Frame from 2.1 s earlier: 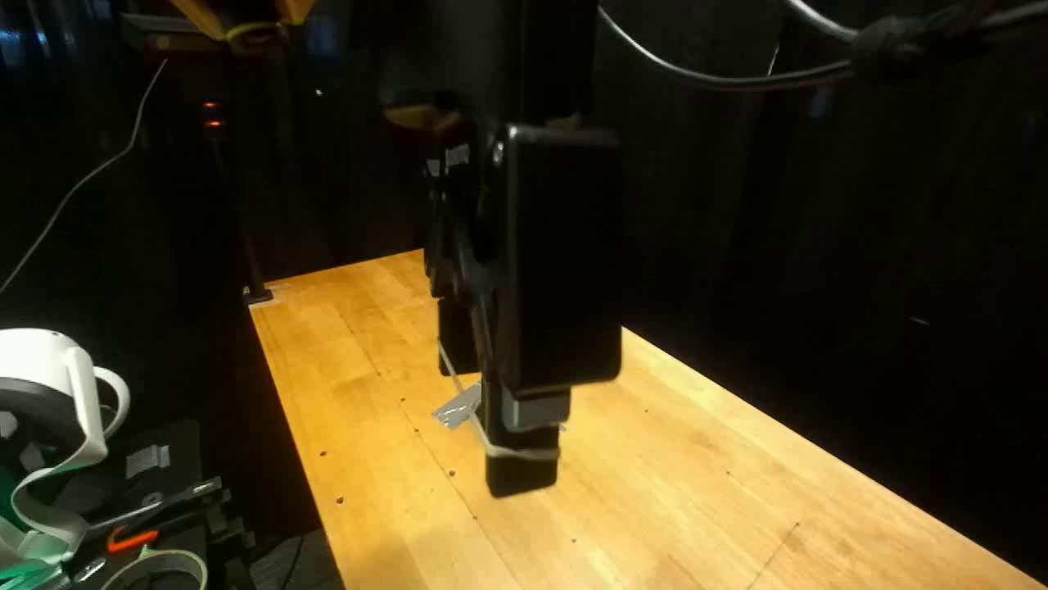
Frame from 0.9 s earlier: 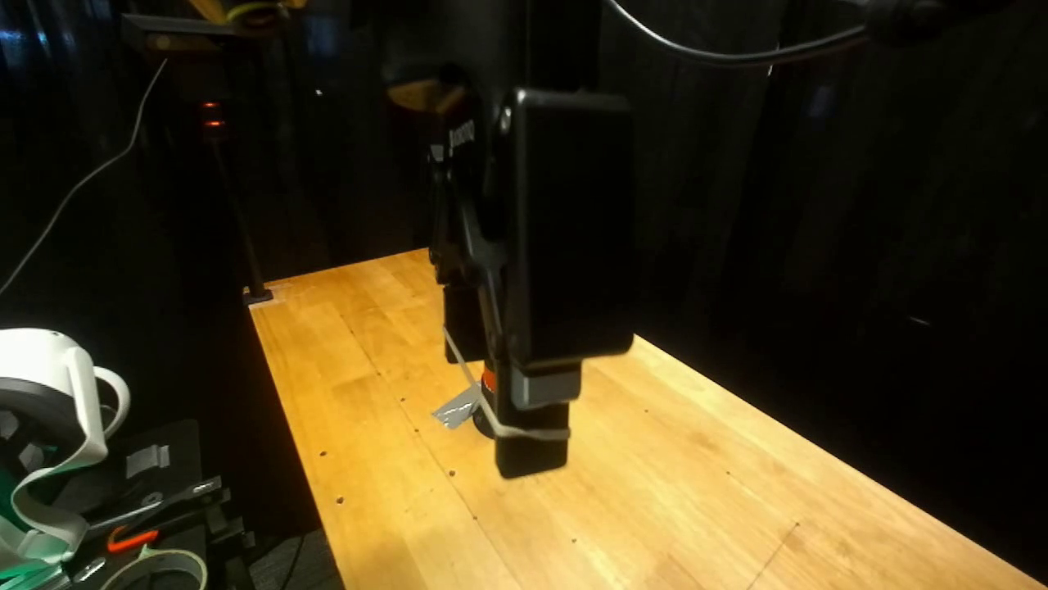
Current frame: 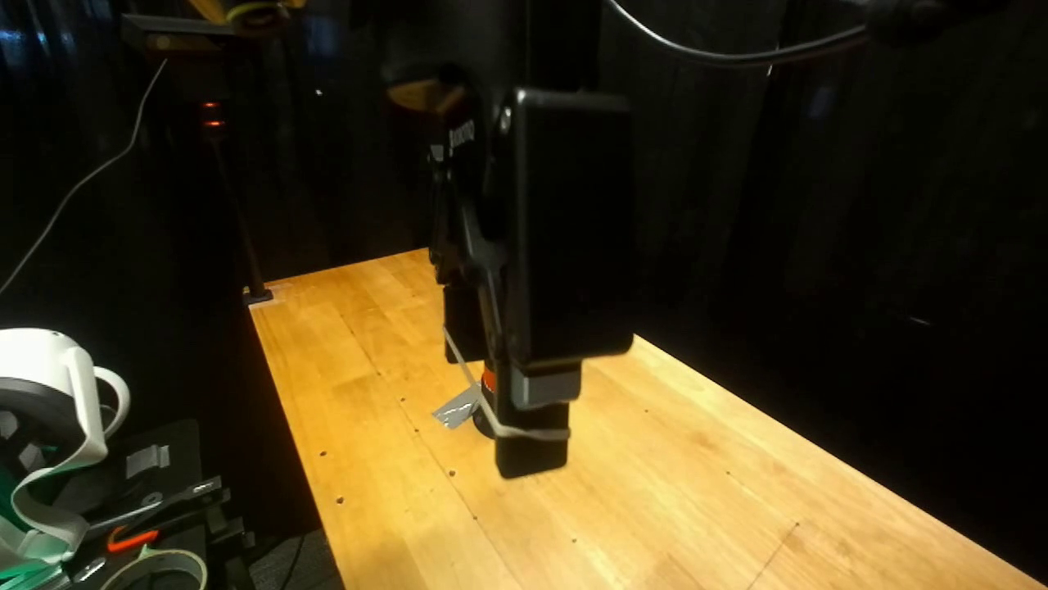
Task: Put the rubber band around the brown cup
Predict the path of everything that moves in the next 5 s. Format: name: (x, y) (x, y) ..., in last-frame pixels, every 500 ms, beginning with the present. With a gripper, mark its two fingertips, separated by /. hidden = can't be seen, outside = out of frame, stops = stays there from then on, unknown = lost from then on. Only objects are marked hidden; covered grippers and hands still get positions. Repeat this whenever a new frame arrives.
rubber band: (501, 392) (523, 304) (562, 246) (569, 281) (557, 294) (545, 307) (540, 323) (534, 340) (524, 342) (513, 344) (506, 349)
gripper: (530, 476)/(468, 371) (553, 355)/(494, 298) (591, 277)/(535, 248) (600, 312)/(550, 284) (580, 318)/(537, 291) (565, 328)/(526, 303) (557, 351)/(520, 324) (552, 365)/(516, 337) (547, 368)/(512, 340) (535, 366)/(499, 336) (516, 379)/(482, 347)

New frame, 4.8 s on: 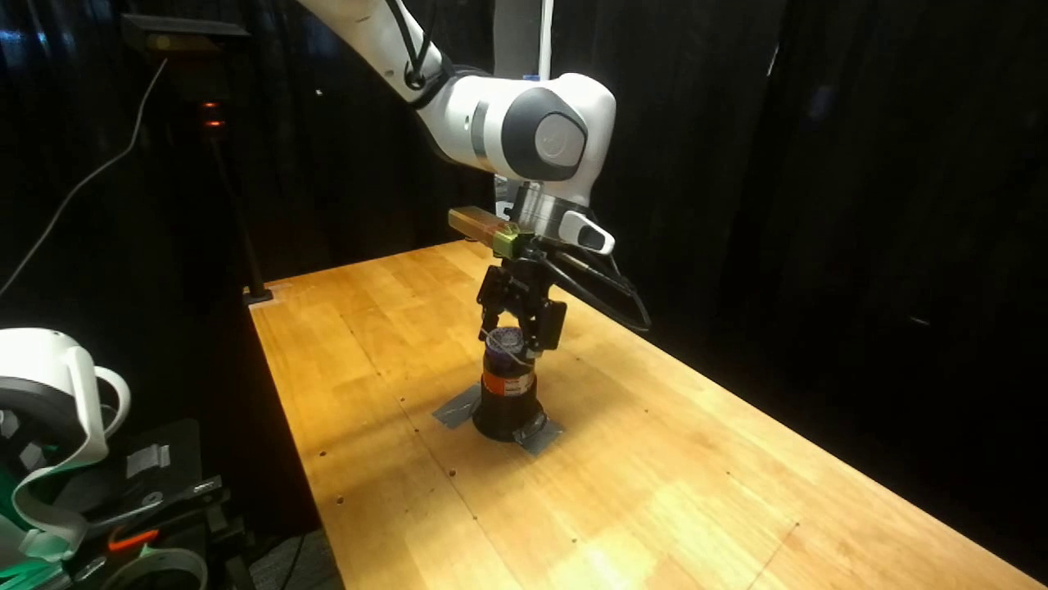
gripper: (521, 373)/(486, 342) (518, 382)/(485, 350) (513, 381)/(482, 348) (505, 384)/(474, 350) (507, 393)/(477, 360) (511, 387)/(482, 356) (503, 384)/(482, 358) (489, 381)/(477, 365) (493, 390)/(491, 386) (498, 371)/(495, 366) (499, 368)/(496, 363)

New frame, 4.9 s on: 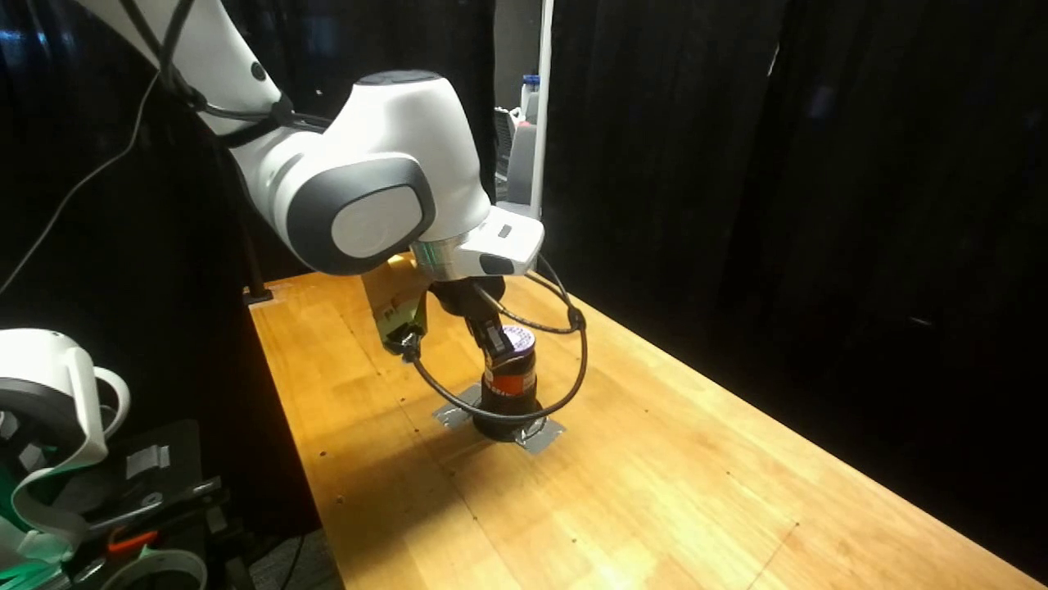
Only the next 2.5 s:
gripper: (498, 370)/(495, 364) (495, 369)/(492, 363) (490, 365)/(487, 360) (487, 350)/(484, 345) (508, 342)/(505, 336) (488, 384)/(474, 364)

